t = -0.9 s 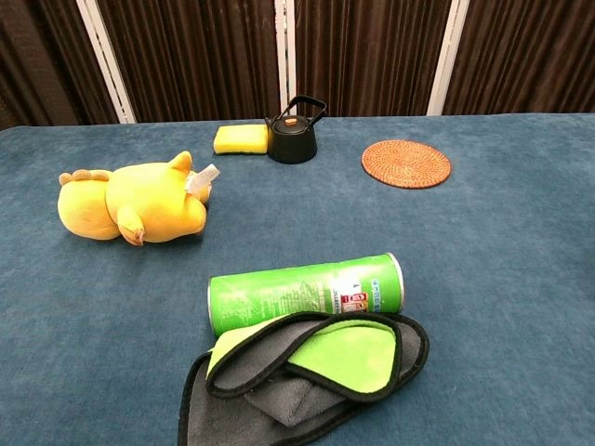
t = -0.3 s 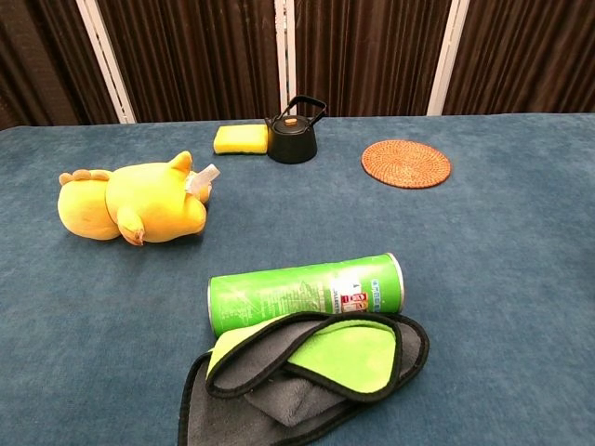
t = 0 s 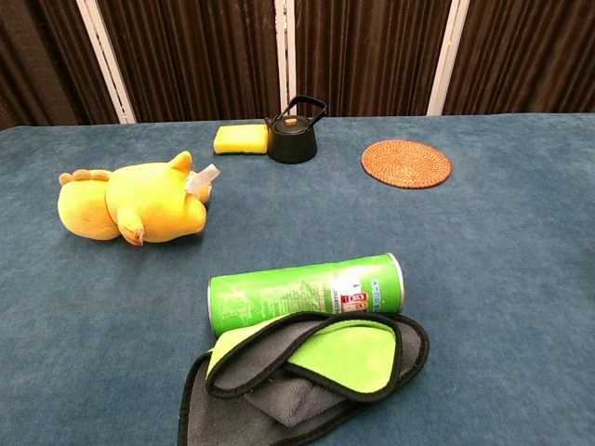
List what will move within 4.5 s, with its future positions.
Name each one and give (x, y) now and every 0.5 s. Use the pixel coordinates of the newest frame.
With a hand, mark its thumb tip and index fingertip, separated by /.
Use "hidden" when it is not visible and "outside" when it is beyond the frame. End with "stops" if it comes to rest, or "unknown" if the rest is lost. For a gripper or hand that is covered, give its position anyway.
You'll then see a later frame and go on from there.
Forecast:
yellow plush toy: (134, 202) (134, 202) (134, 202) (134, 202) (151, 203) (138, 203) (135, 201) (123, 196) (108, 187) (128, 198)
left robot hand: outside outside (22, 138)/(71, 104) (84, 165)/(124, 138) (127, 192)/(165, 166) (129, 172)/(170, 142) (119, 185)/(158, 156) (92, 189)/(131, 159) (47, 180)/(87, 146) outside

